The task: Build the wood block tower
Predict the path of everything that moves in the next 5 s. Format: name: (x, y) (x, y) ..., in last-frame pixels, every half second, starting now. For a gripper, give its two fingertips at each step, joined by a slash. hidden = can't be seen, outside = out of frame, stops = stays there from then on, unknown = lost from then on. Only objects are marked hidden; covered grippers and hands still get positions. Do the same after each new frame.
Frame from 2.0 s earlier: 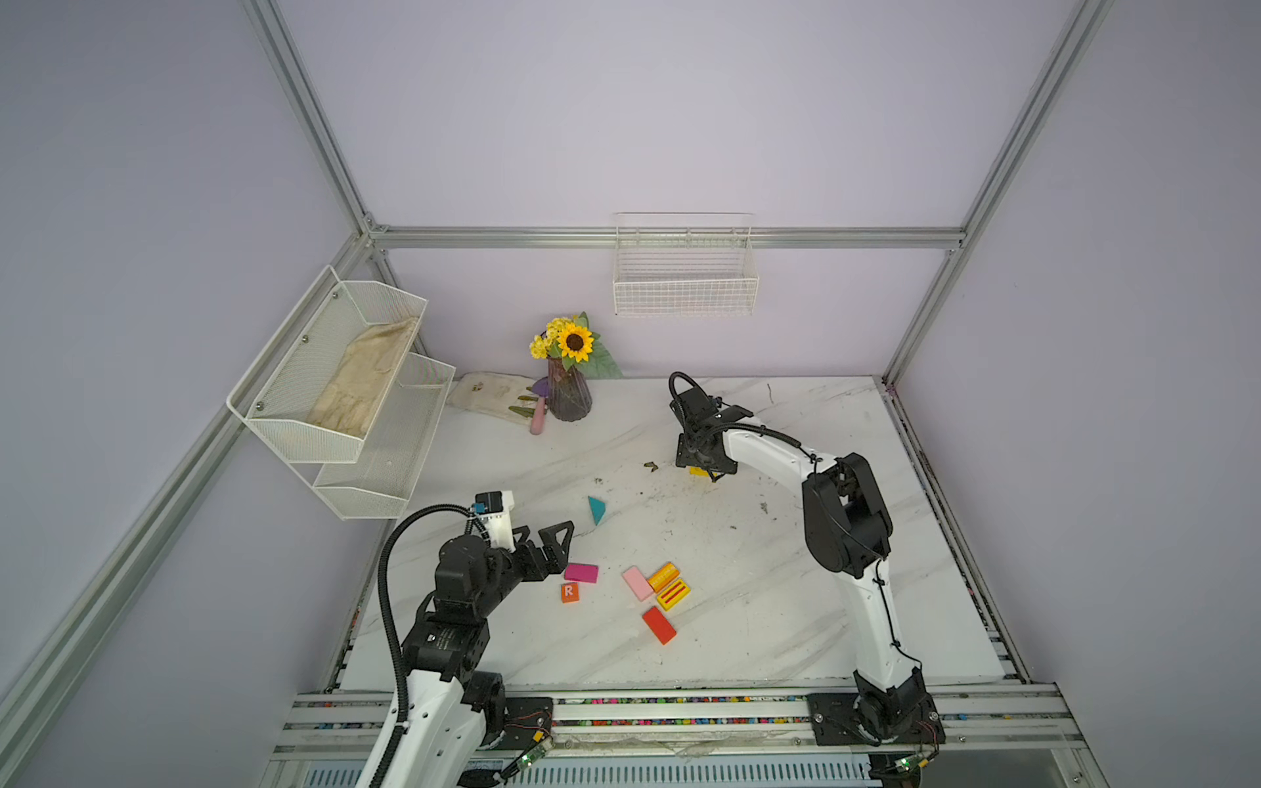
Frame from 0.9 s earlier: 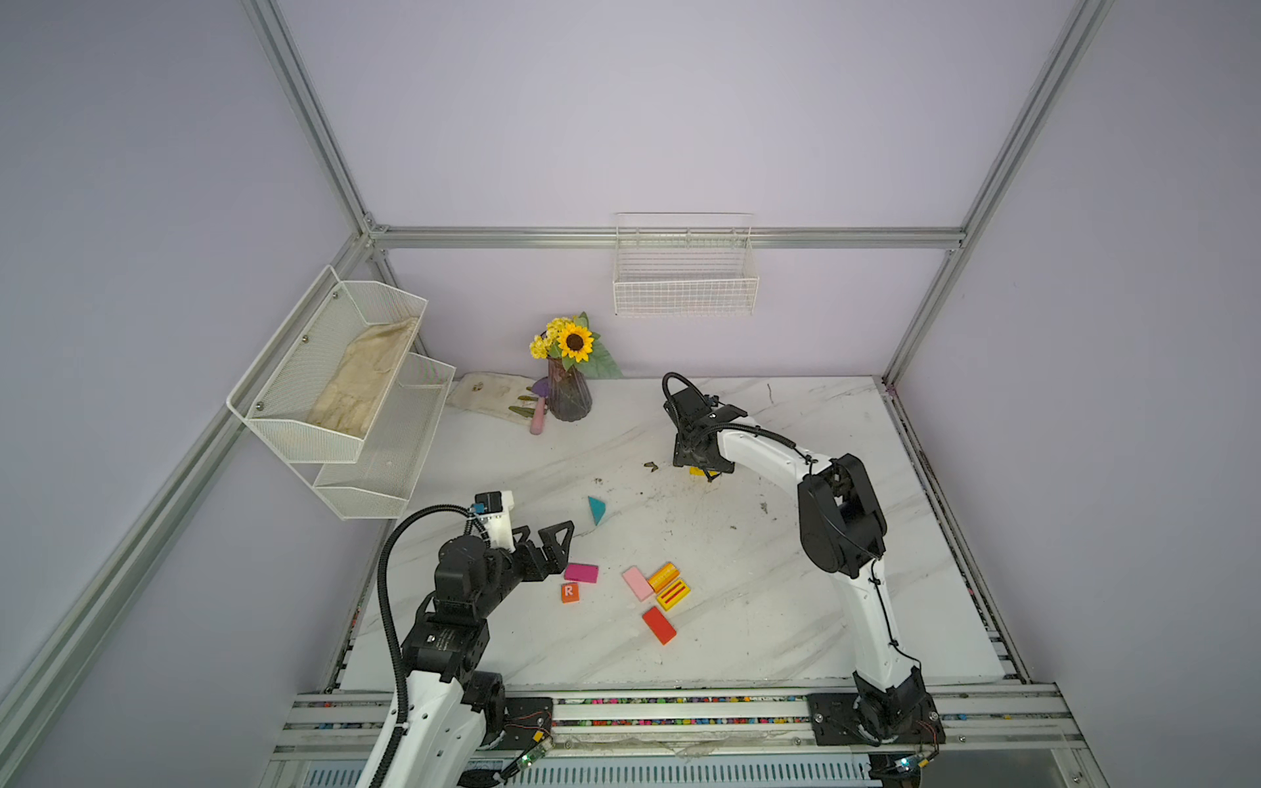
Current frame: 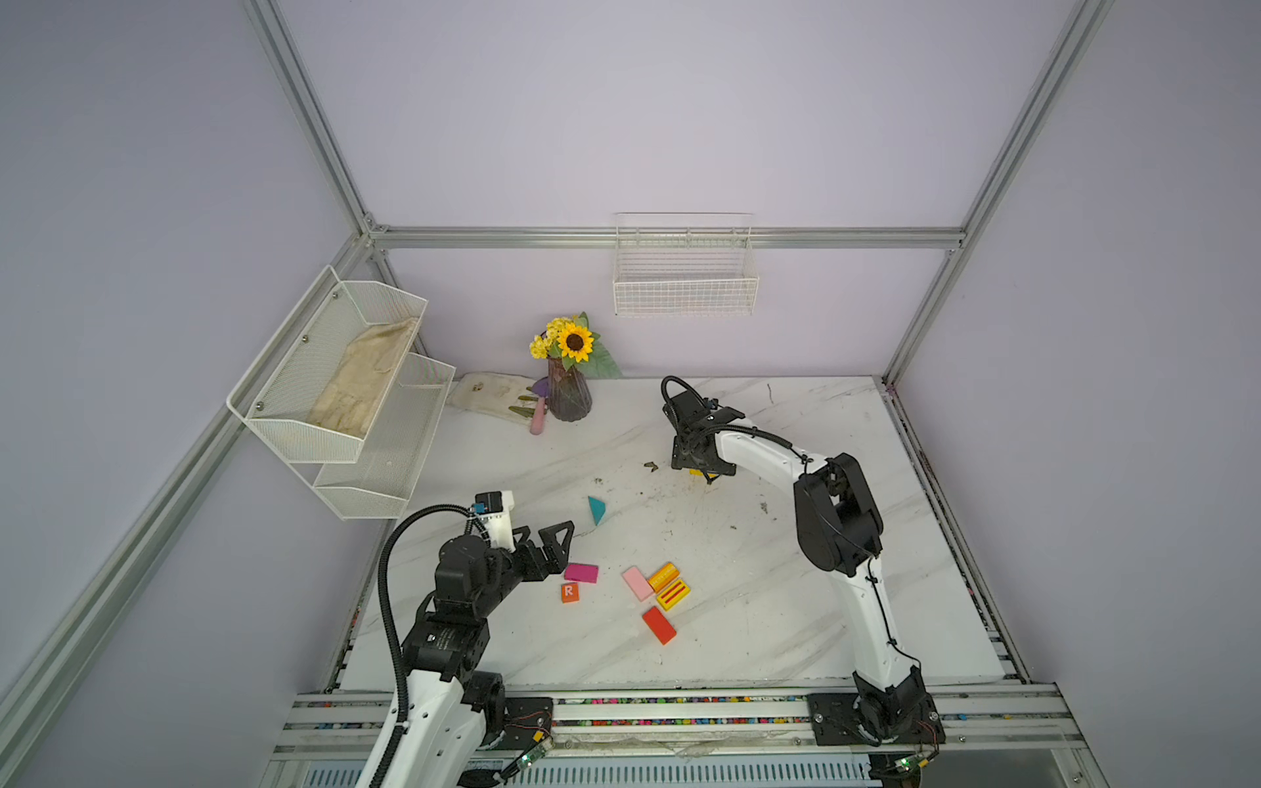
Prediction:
right gripper: (684, 459)/(719, 463) (684, 459)/(721, 463) (682, 465)/(721, 469) (688, 474)/(725, 478) (693, 476)/(728, 480) (695, 475)/(729, 479) (694, 473)/(728, 477) (694, 471)/(727, 475) (692, 476)/(725, 480) (674, 509)/(704, 509) (618, 571)/(638, 554)

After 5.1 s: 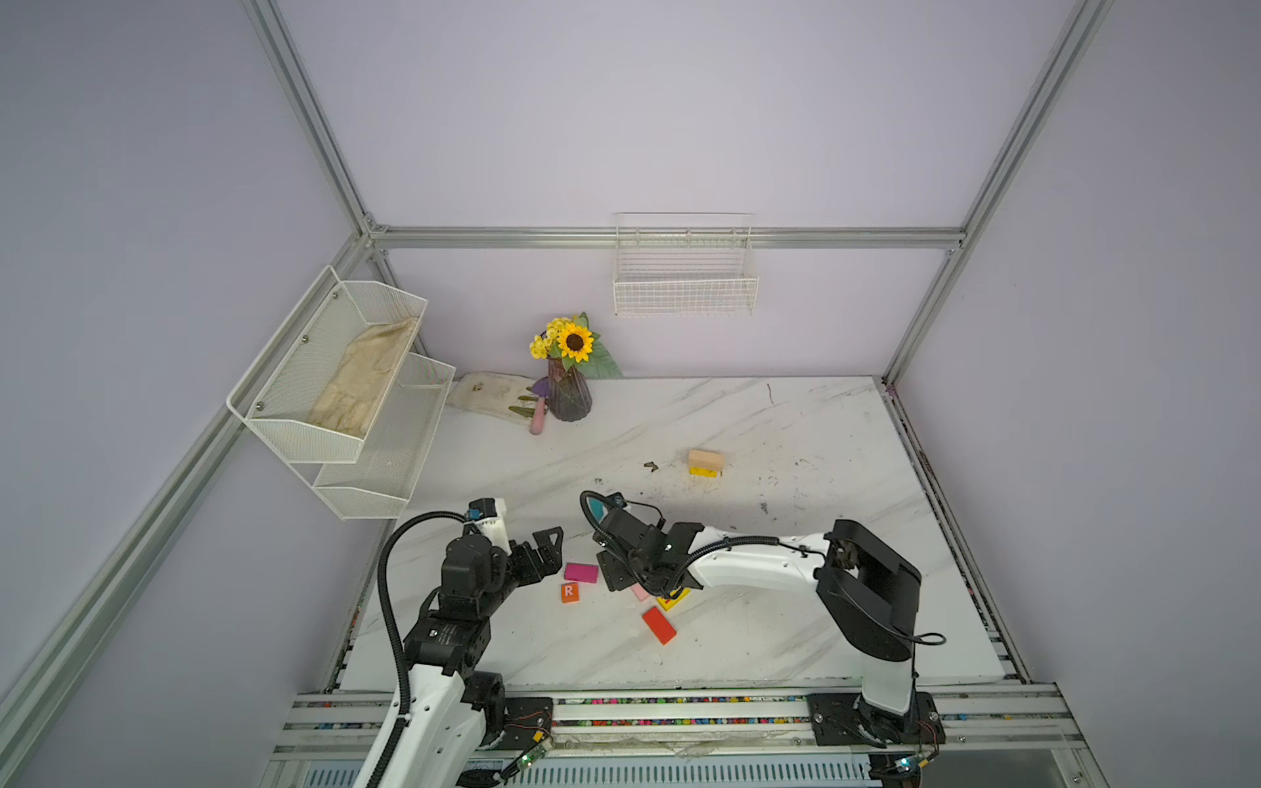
right gripper: (607, 583)/(625, 563) (579, 589)/(591, 563) (583, 589)/(588, 561) (587, 589)/(585, 559) (578, 590)/(573, 559) (570, 589)/(565, 561) (577, 586)/(571, 558) (614, 544)/(623, 528) (670, 475)/(701, 479) (686, 459)/(719, 463) (692, 451)/(725, 455)

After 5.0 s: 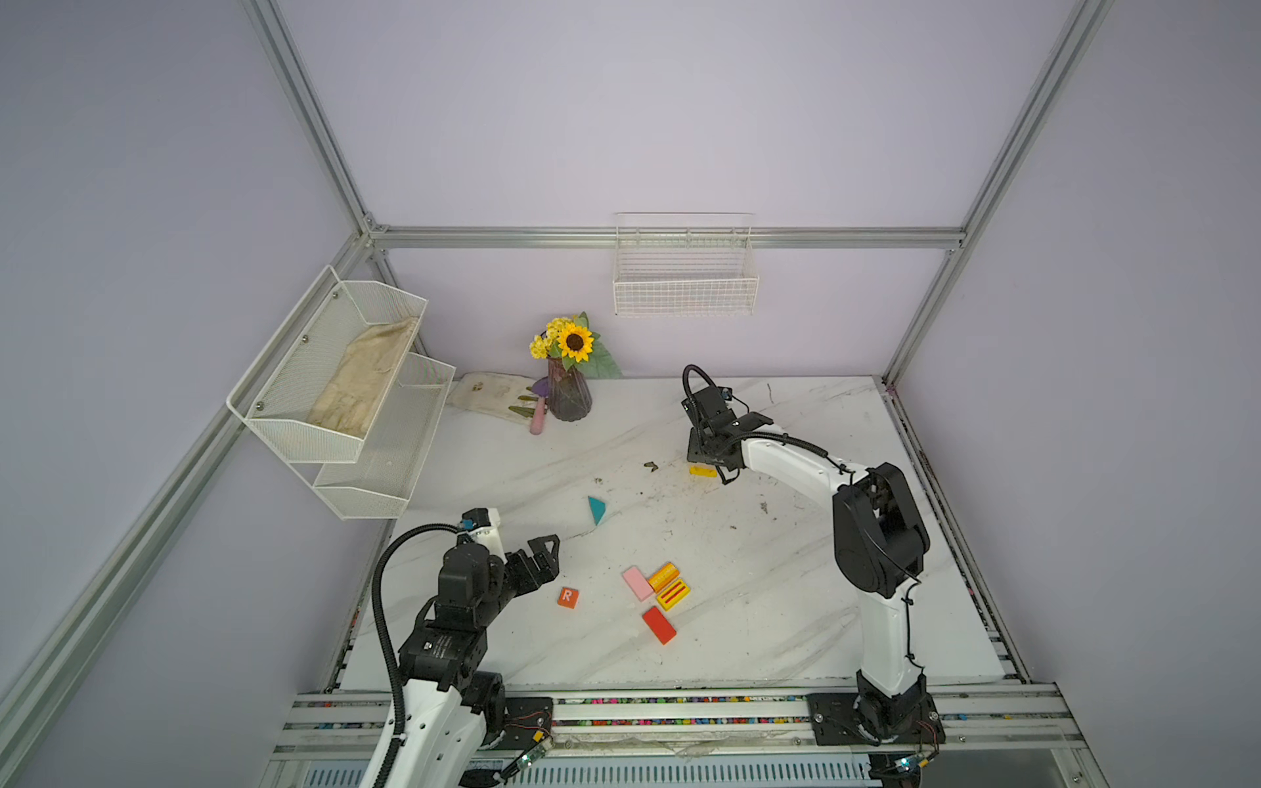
right gripper: (692, 451)/(725, 455) (690, 453)/(725, 457) (690, 453)/(725, 457) (690, 453)/(725, 457) (690, 453)/(725, 457) (688, 453)/(725, 457) (688, 453)/(727, 457) (694, 455)/(731, 459) (678, 504)/(698, 521) (662, 540)/(673, 563) (656, 556)/(669, 581)

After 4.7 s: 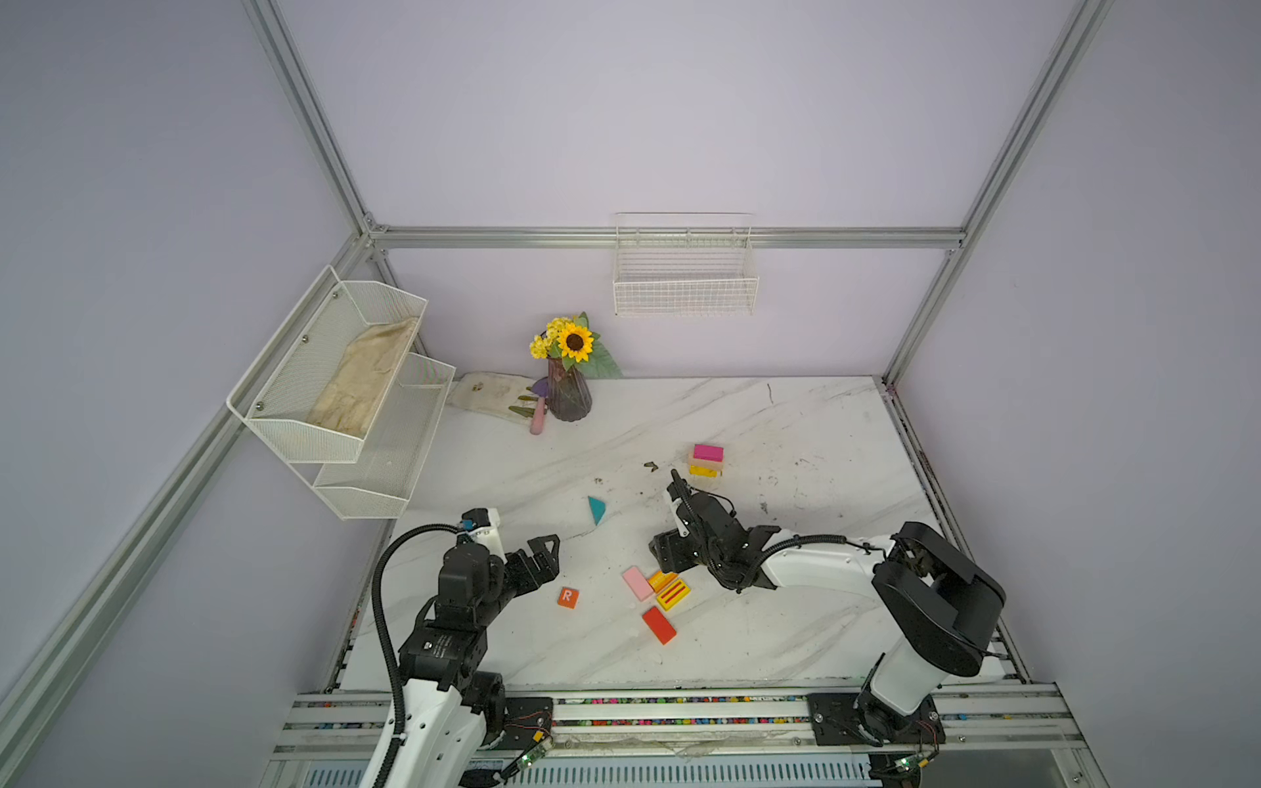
right gripper: (656, 546)/(668, 569) (656, 563)/(670, 589) (656, 569)/(670, 593) (668, 568)/(683, 588) (677, 567)/(693, 584) (673, 570)/(689, 591) (660, 581)/(675, 608) (658, 586)/(673, 612) (656, 583)/(672, 609) (667, 572)/(682, 597) (683, 546)/(694, 572)

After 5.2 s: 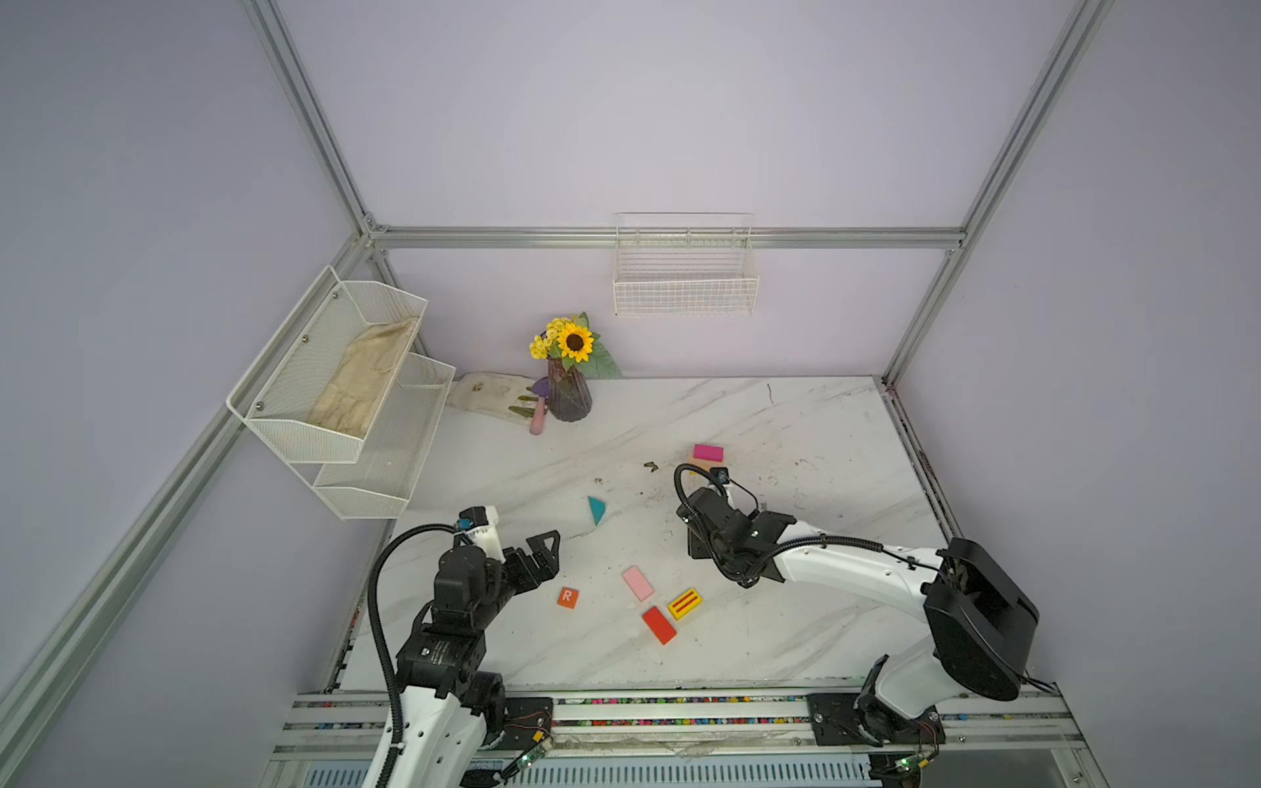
right gripper: (690, 532)/(699, 558) (692, 492)/(699, 516) (687, 462)/(712, 474) (685, 445)/(717, 452) stops

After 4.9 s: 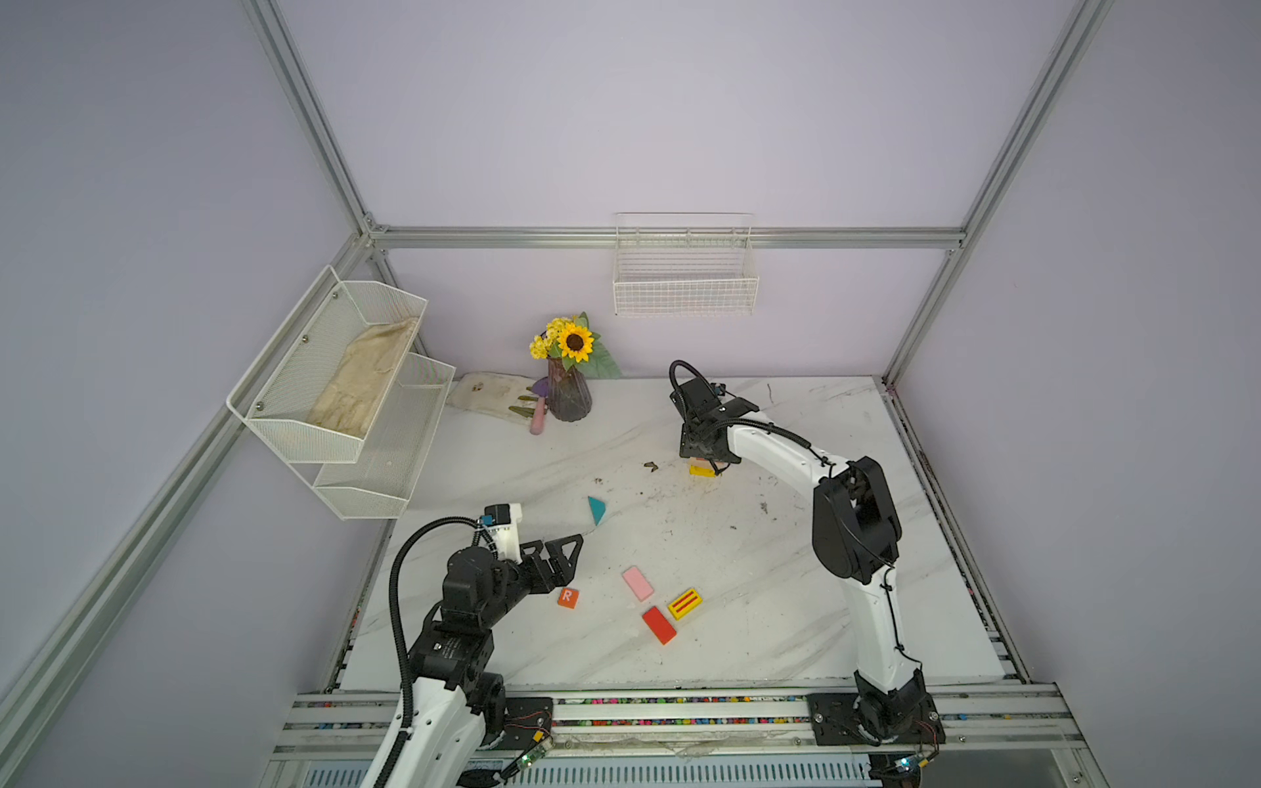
left gripper: (581, 536)/(569, 579) (581, 536)/(571, 579) (581, 536)/(571, 579) (583, 536)/(571, 579) (583, 536)/(571, 579) (565, 543)/(562, 580) (545, 544)/(550, 579) (533, 540)/(541, 575) (538, 552)/(548, 585) stops
right gripper: (690, 447)/(725, 451) (690, 448)/(725, 452) (690, 449)/(725, 453) (690, 449)/(725, 453) (685, 449)/(727, 453) (701, 460)/(720, 478) (714, 484)/(717, 512) (711, 522)/(715, 550) (688, 564)/(696, 593) (674, 594)/(686, 623) (665, 608)/(678, 637)

